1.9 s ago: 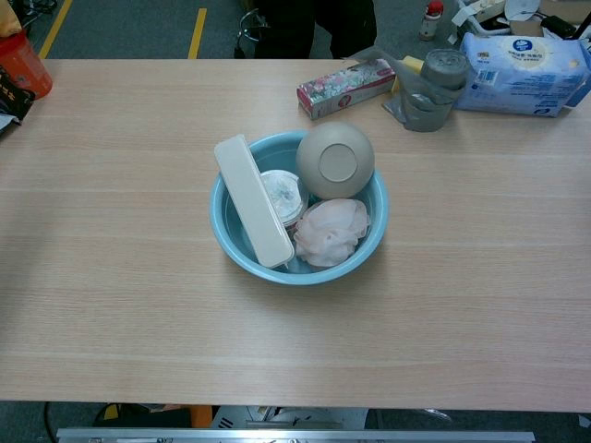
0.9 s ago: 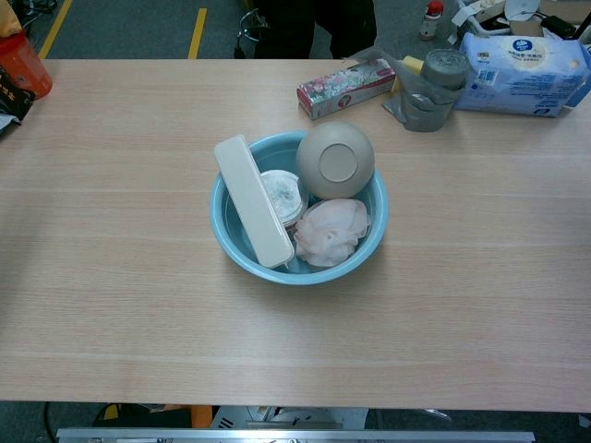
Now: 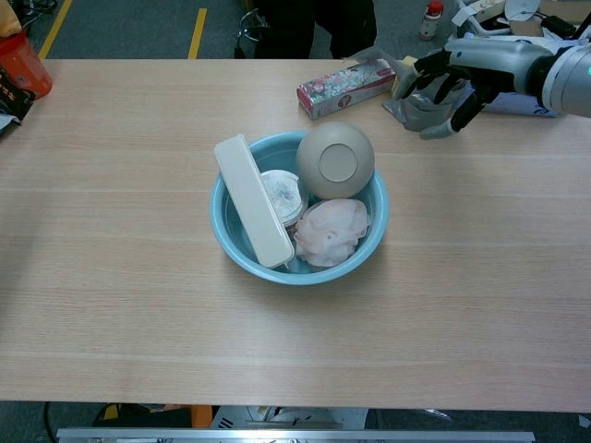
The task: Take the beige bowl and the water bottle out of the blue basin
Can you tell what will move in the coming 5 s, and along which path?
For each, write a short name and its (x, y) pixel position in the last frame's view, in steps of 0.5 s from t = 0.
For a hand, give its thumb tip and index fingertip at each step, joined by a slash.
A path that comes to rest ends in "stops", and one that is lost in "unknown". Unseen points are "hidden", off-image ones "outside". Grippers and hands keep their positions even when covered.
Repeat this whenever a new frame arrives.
beige bowl: (335, 160) (335, 160) (335, 160) (329, 167) (331, 170) (337, 173) (343, 173) (341, 172) (345, 180) (349, 177) (389, 143)
water bottle with red cap: hidden hidden hidden hidden hidden (323, 174) (324, 174) (316, 163) (315, 161) (322, 169) (325, 175)
five-fingered robot hand: (422, 135)/(395, 97) (382, 118)/(363, 118) (356, 115)/(341, 122) (344, 128)/(334, 128) (350, 135)/(342, 131) (366, 150)/(353, 136) (379, 153)/(368, 139) (376, 154)/(367, 142) (379, 165)/(370, 153) (383, 156)/(375, 146) (432, 121)/(421, 109)

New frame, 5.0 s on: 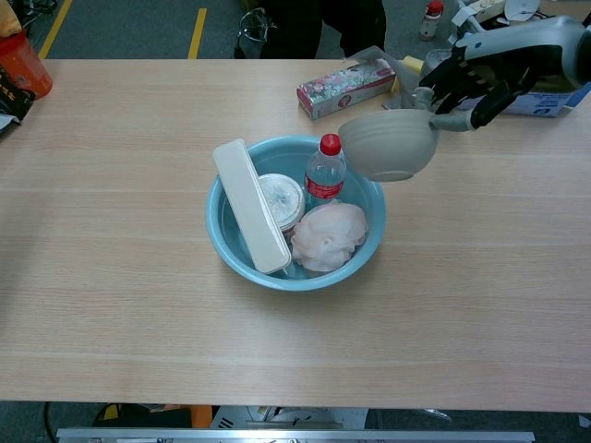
beige bowl: (389, 143) (464, 120) (431, 113) (403, 128) (422, 171) (421, 150) (427, 160) stops
water bottle with red cap: (325, 175) (325, 175) (325, 175) (325, 175) (325, 175) (325, 175) (325, 175) (325, 175) (325, 175) (323, 171) (362, 108)
five-fingered robot hand: (432, 121)/(421, 109) (501, 102)/(494, 91) (459, 98)/(454, 90) (422, 118)/(416, 103) (421, 127)/(392, 68) (410, 148)/(371, 93) (386, 167)/(342, 113) (371, 175)/(331, 127) (345, 188)/(312, 152) (338, 183)/(310, 149) (380, 118)/(353, 78)

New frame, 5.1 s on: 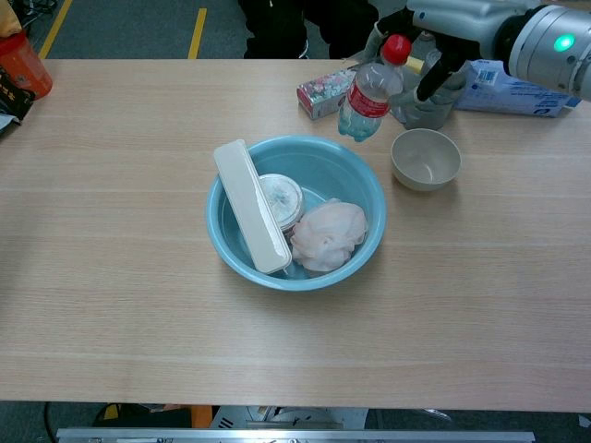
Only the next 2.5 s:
water bottle with red cap: (372, 92) (379, 88) (356, 110) (349, 117) stops
five-fingered robot hand: (391, 102)/(364, 61) (392, 93)/(372, 58) (369, 109)/(352, 73) (383, 100)/(361, 55) (446, 75)/(424, 30) outside

